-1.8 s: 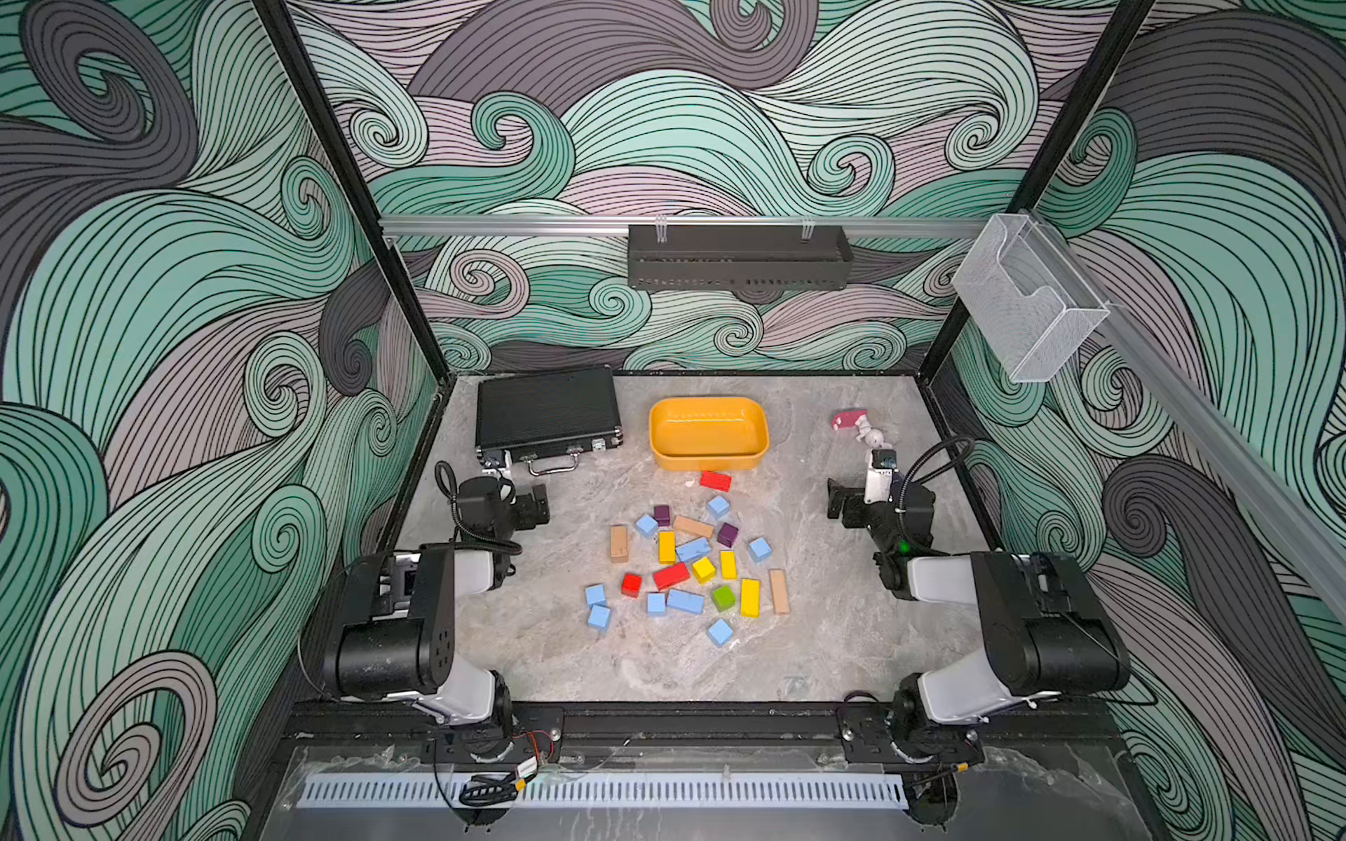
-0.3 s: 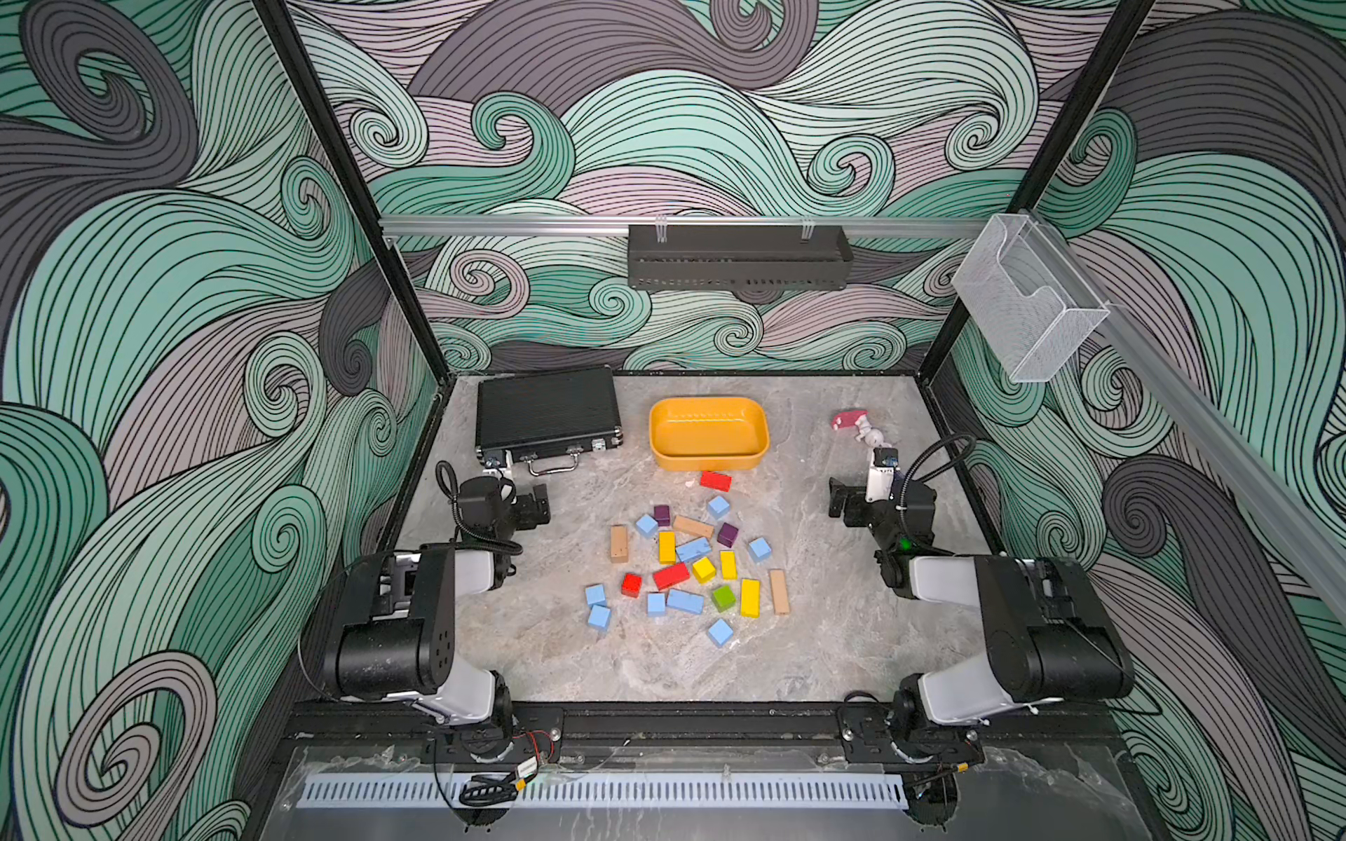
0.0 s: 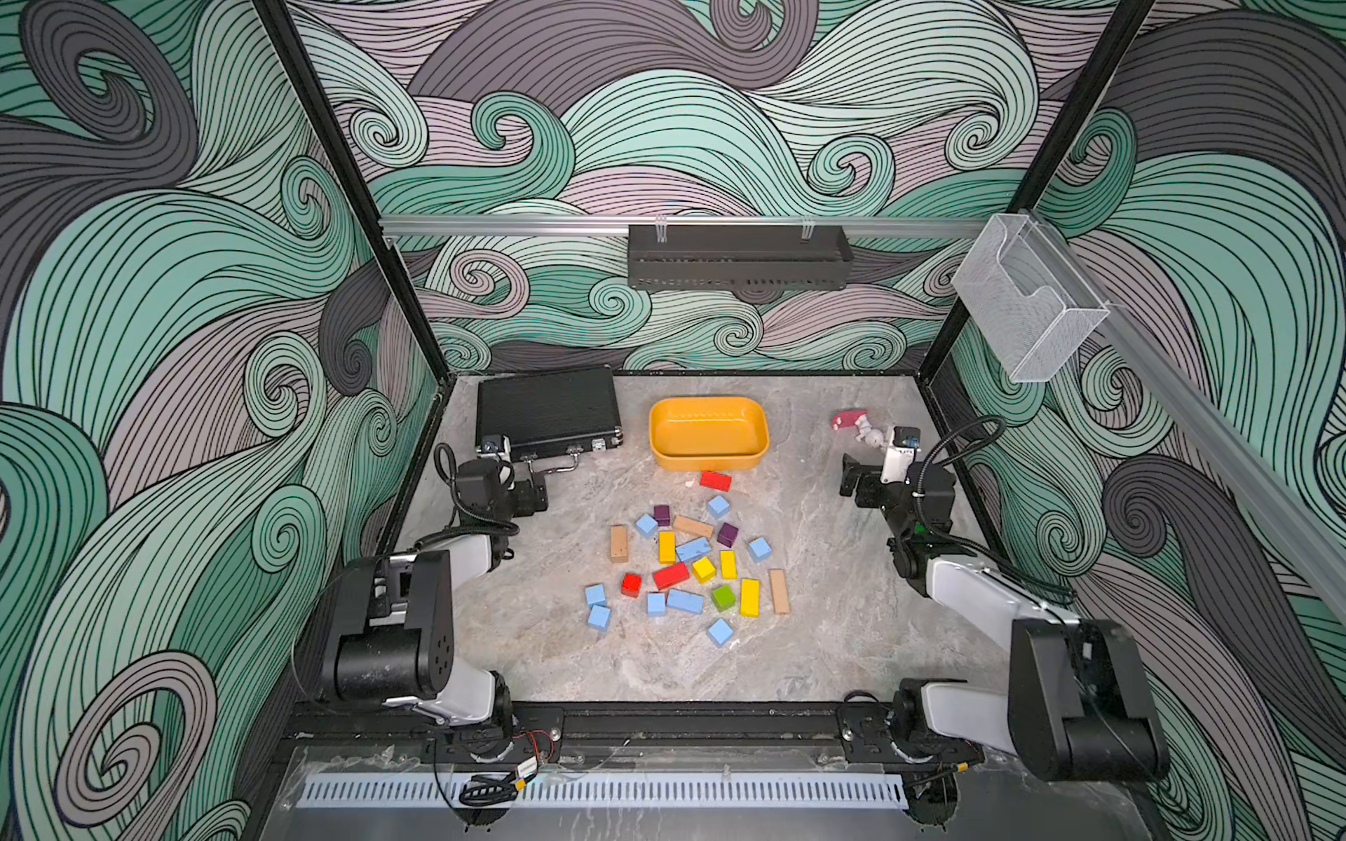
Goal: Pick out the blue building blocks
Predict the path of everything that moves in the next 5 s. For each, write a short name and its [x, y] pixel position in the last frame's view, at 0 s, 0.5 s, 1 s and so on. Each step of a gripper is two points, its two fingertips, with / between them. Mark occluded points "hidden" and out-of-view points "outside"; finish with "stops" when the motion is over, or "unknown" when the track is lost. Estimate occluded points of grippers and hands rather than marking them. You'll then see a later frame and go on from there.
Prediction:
robot's left gripper: [493, 483]/[542, 479] [479, 447]/[534, 445] [518, 467]/[570, 475] [562, 498]/[607, 516] [589, 516]/[630, 536] [596, 512]/[637, 532] [600, 515]/[640, 537] [602, 516]/[642, 538] [596, 511]/[639, 531] [597, 482]/[644, 502] [612, 452]/[658, 471]
robot's right gripper: [844, 458]/[896, 461] [848, 421]/[904, 425] [808, 502]/[858, 500] [780, 560]/[823, 552] [755, 549]/[791, 541] [747, 541]/[778, 534] [749, 547]/[773, 542] [749, 549]/[775, 543] [757, 549]/[771, 546] [756, 530]/[770, 528] [739, 457]/[753, 453]

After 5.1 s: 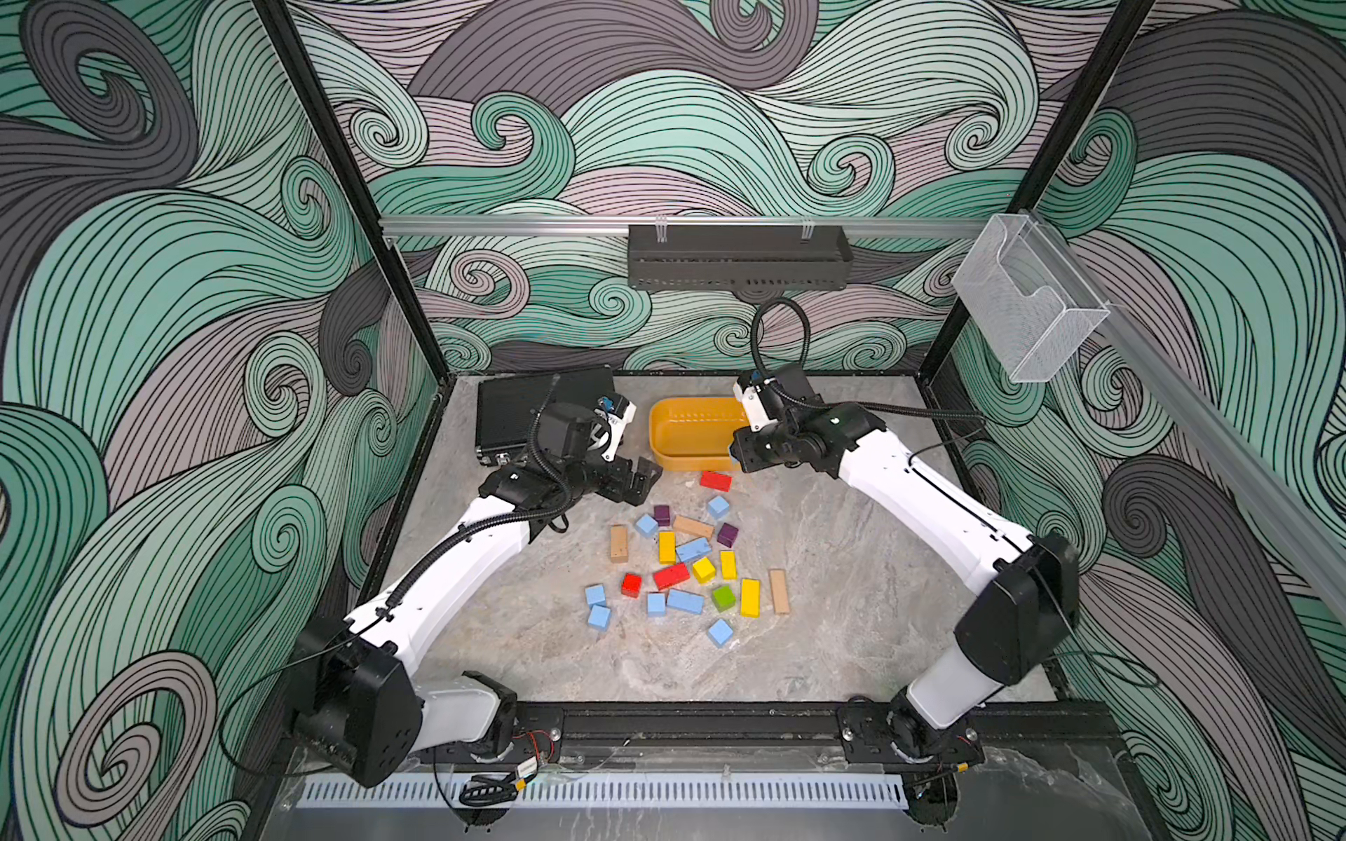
robot's left gripper: [614, 453]/[660, 471] [626, 454]/[670, 470] [633, 454]/[676, 468] [632, 457]/[675, 469] [630, 458]/[673, 470] [626, 445]/[671, 458] [613, 436]/[661, 455] [598, 474]/[645, 495] [594, 504]/[641, 523] [594, 514]/[641, 529] [594, 523]/[640, 535]
robot's right gripper: [735, 451]/[750, 447] [733, 436]/[746, 434] [732, 430]/[744, 428] [730, 442]/[741, 440] [724, 443]/[744, 440] [723, 422]/[754, 419] [727, 430]/[775, 423] [750, 466]/[801, 459] [748, 517]/[791, 509] [727, 516]/[760, 507] [711, 512]/[738, 503]

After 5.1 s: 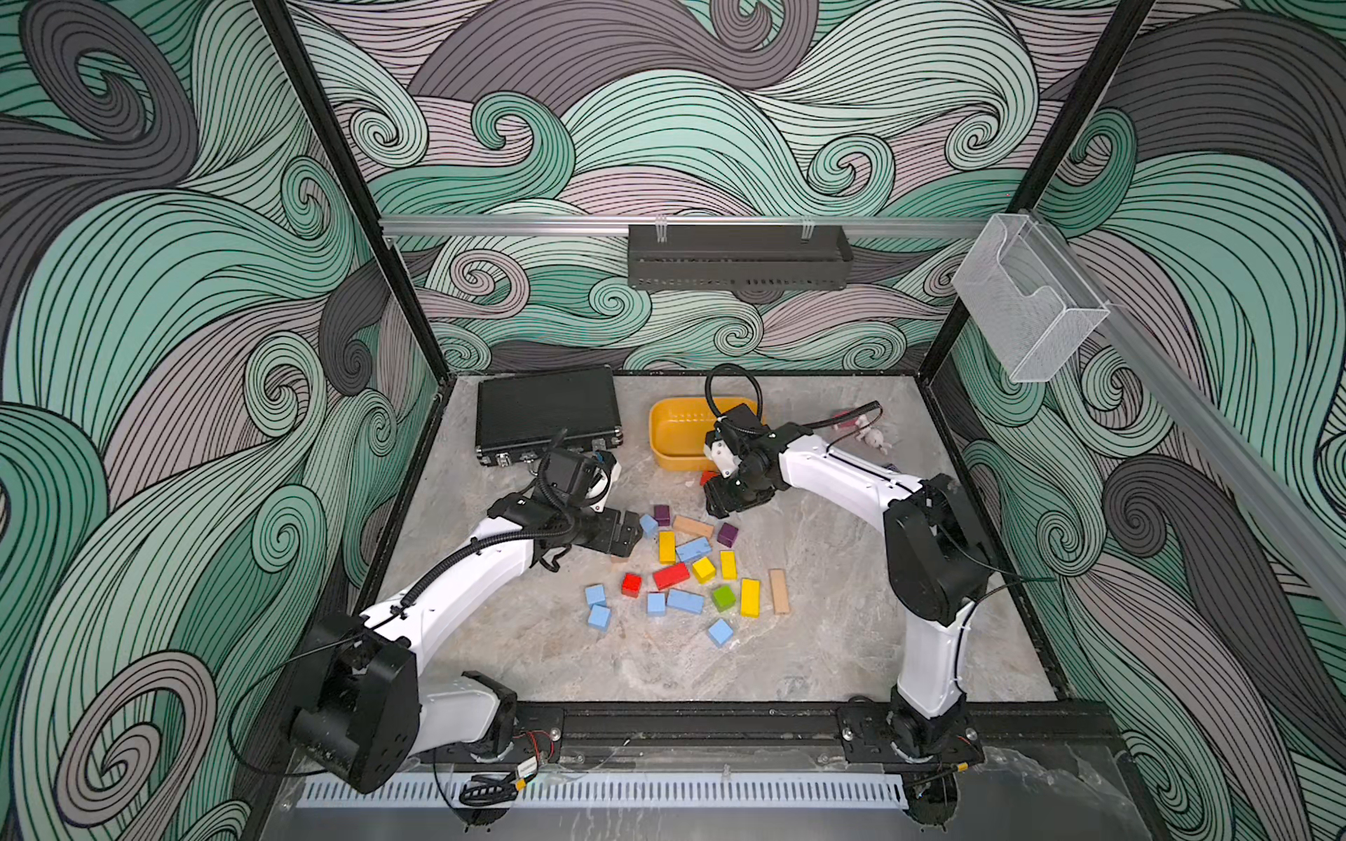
robot's left gripper: [593, 523]/[640, 534] [592, 522]/[639, 533] [591, 520]/[639, 531] [590, 520]/[638, 531] [590, 520]/[637, 531] [590, 500]/[638, 514] [590, 467]/[640, 484] [599, 465]/[648, 481] stops
robot's right gripper: [709, 511]/[736, 502] [707, 513]/[730, 505] [712, 514]/[732, 506] [710, 511]/[725, 505] [713, 514]/[726, 508] [717, 498]/[731, 493] [716, 464]/[731, 459] [712, 441]/[727, 437] stops

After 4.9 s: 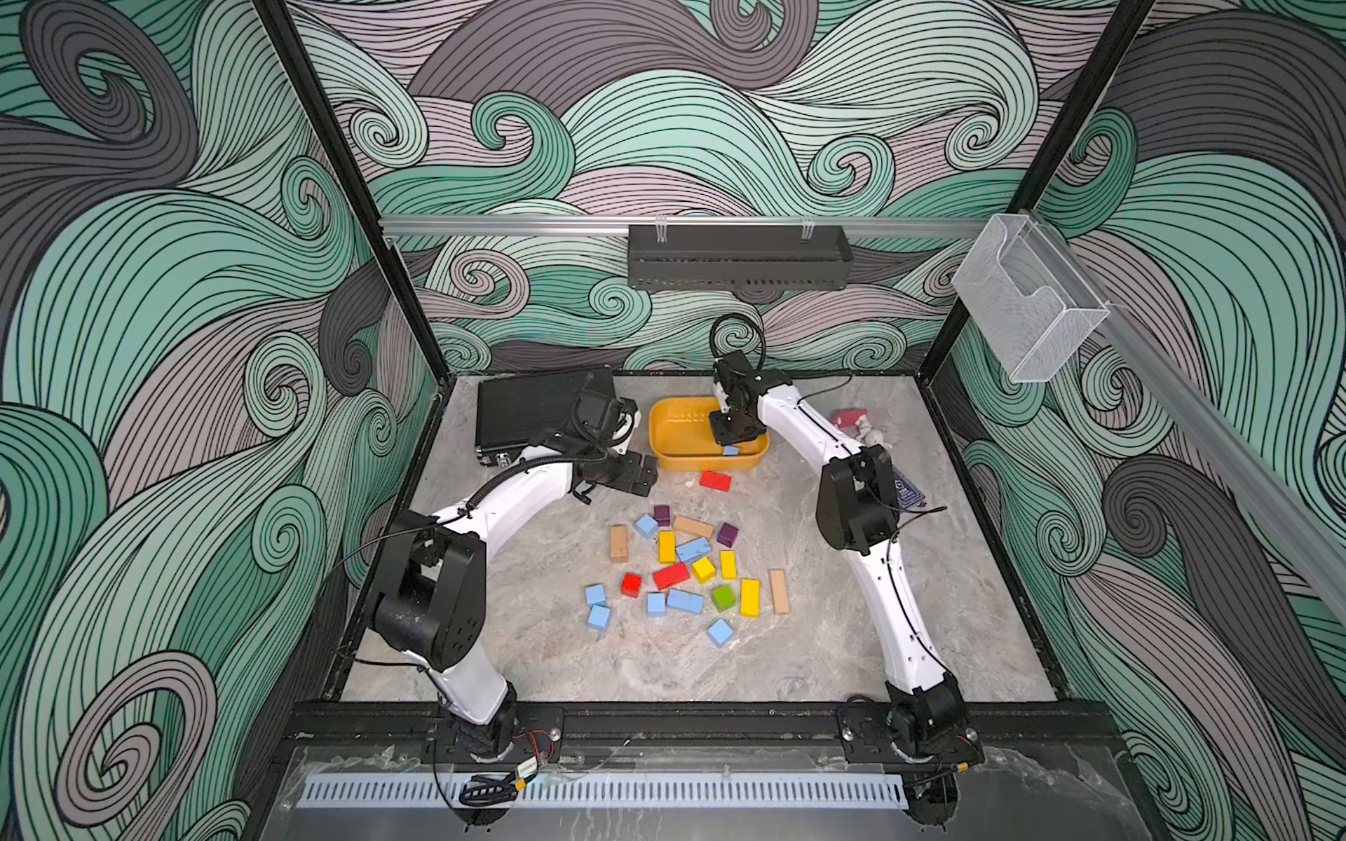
robot's left gripper: [609, 467]/[654, 478] [607, 471]/[653, 482] [602, 462]/[650, 473] [584, 466]/[635, 475] [552, 509]/[609, 504] [545, 574]/[602, 559] [557, 602]/[608, 583] [568, 602]/[612, 586] [576, 601]/[612, 589] stops
robot's right gripper: [721, 438]/[734, 435] [716, 439]/[739, 434] [713, 414]/[747, 410] [726, 427]/[772, 421] [753, 482]/[799, 474] [750, 546]/[793, 539] [736, 576]/[772, 571] [731, 580]/[760, 569] [724, 580]/[754, 566] stops

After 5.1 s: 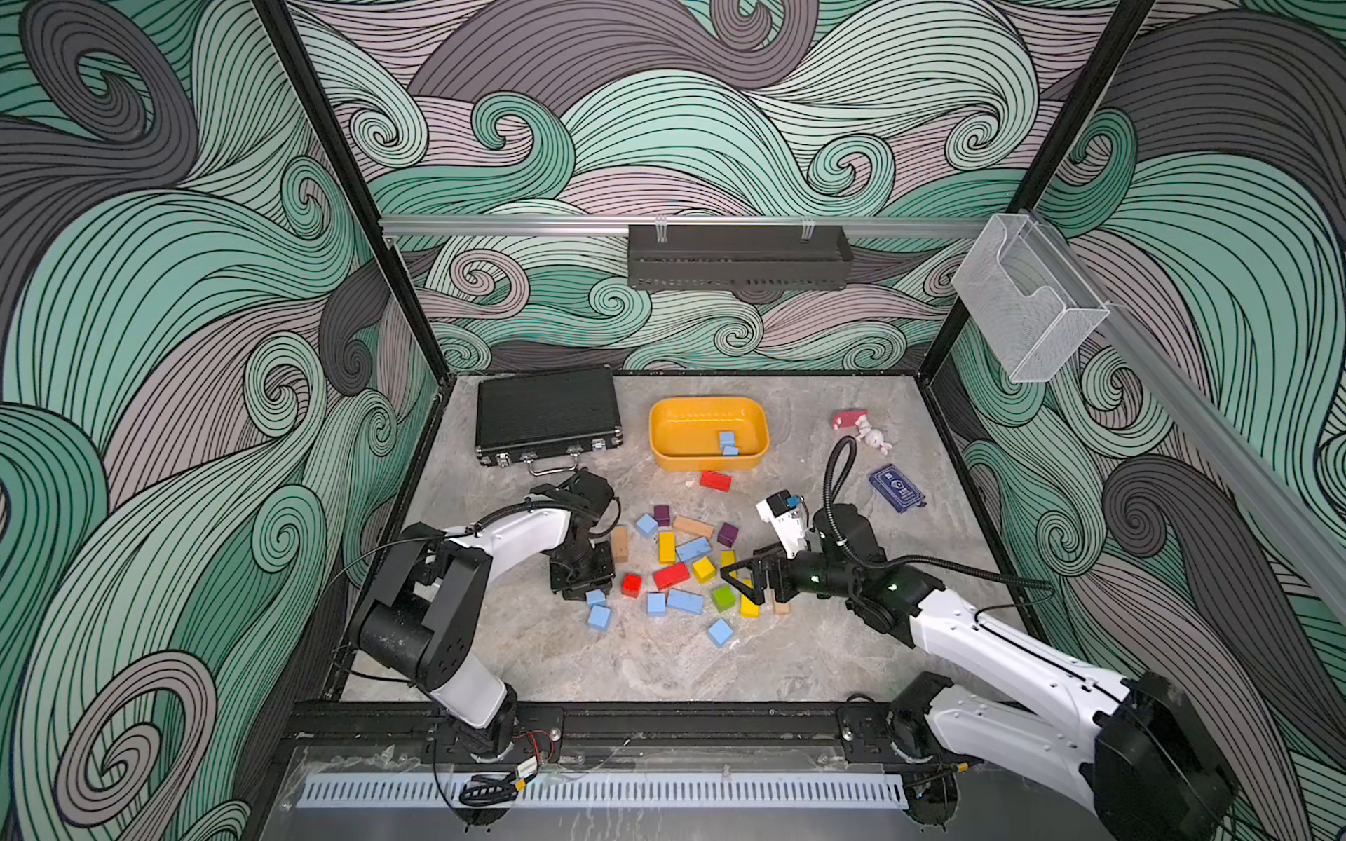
light blue cube: [595, 595] [593, 591] hidden hidden hidden hidden hidden hidden [682, 440] stops
robot's left gripper: [586, 599]/[607, 593] [588, 594]/[604, 589] [595, 530]/[612, 527] [611, 461]/[628, 461] [640, 432]/[655, 434] [661, 414]/[675, 416] [675, 420]/[688, 421] [678, 432]/[691, 434] [675, 432]/[695, 434] [673, 427]/[705, 430] [655, 401]/[703, 407]
robot's right gripper: [721, 574]/[752, 558] [722, 573]/[755, 556] [729, 538]/[763, 522] [748, 507]/[788, 502] [756, 502]/[799, 504] [765, 494]/[809, 500] [769, 487]/[812, 495] stops

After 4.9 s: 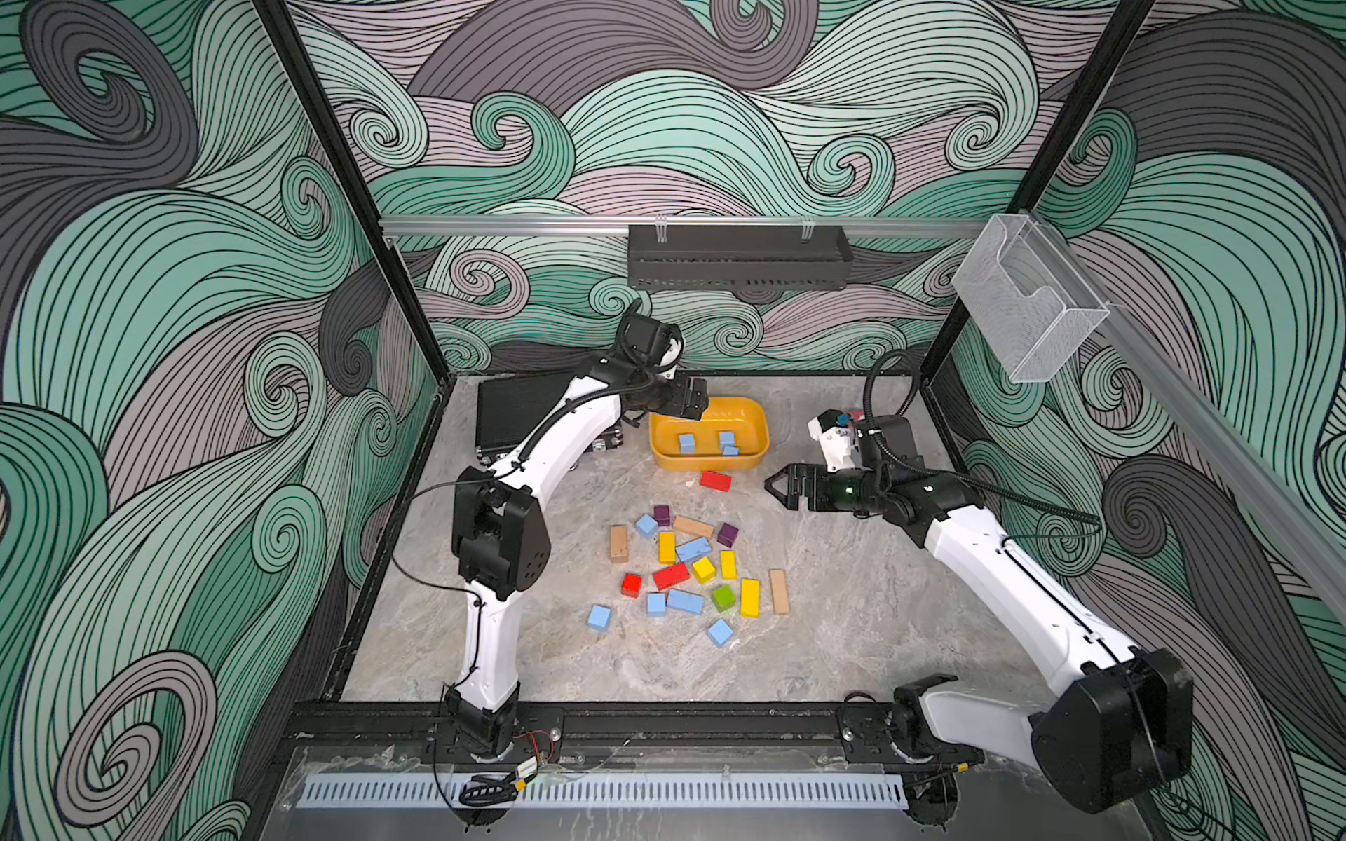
robot's left gripper: [660, 398]/[707, 404] [618, 436]/[670, 442] [578, 507]/[634, 507] [565, 581]/[622, 574] [567, 620]/[620, 611] [578, 616]/[620, 611] [581, 619]/[612, 618] [586, 623]/[608, 623] [589, 617]/[606, 617] [599, 576]/[616, 576] [612, 521]/[629, 523]
robot's right gripper: [766, 484]/[808, 486] [770, 505]/[810, 505] [752, 545]/[789, 538] [753, 559]/[788, 551] [746, 556]/[781, 549] [744, 554]/[780, 548] [743, 554]/[779, 548] [743, 554]/[780, 548] [742, 550]/[779, 546] [738, 533]/[776, 529] [749, 524]/[790, 523]

